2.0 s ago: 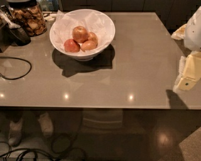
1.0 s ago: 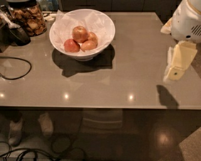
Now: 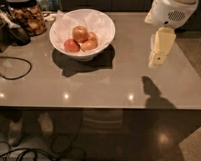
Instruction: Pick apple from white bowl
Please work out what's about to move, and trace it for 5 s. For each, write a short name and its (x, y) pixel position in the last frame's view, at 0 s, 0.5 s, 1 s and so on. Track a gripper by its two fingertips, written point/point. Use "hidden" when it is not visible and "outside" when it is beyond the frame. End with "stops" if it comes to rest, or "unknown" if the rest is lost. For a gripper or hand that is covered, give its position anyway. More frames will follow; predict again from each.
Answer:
robot gripper: (153, 67)/(145, 22) (149, 62)/(141, 18) (137, 48)/(130, 9) (131, 43)/(125, 4) (126, 42)/(123, 3) (121, 41)/(121, 5) (120, 41)/(121, 6) (113, 39)/(114, 7) (105, 38)/(106, 8) (101, 37)/(102, 9) (97, 37)/(99, 10)

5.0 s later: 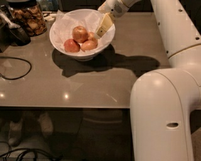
robot gripper: (97, 37)/(99, 10) (96, 36)/(98, 9) (92, 36)/(95, 9) (91, 37)/(93, 11) (89, 37)/(92, 12) (88, 38)/(92, 14) (88, 38)/(91, 15) (86, 39)/(89, 18) (85, 39)/(88, 20) (84, 41)/(87, 23) (83, 43)/(85, 25)

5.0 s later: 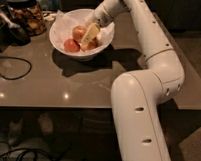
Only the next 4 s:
red-yellow apple: (80, 34) (80, 34) (80, 34) (80, 34) (80, 35) (78, 33) (76, 32) (73, 28) (72, 25)
robot gripper: (83, 43)/(85, 25) (82, 43)/(84, 26) (81, 44)/(83, 27) (80, 42)/(83, 29) (80, 42)/(83, 29) (78, 41)/(81, 28) (76, 39)/(79, 26) (73, 36)/(76, 22) (72, 32)/(75, 19)

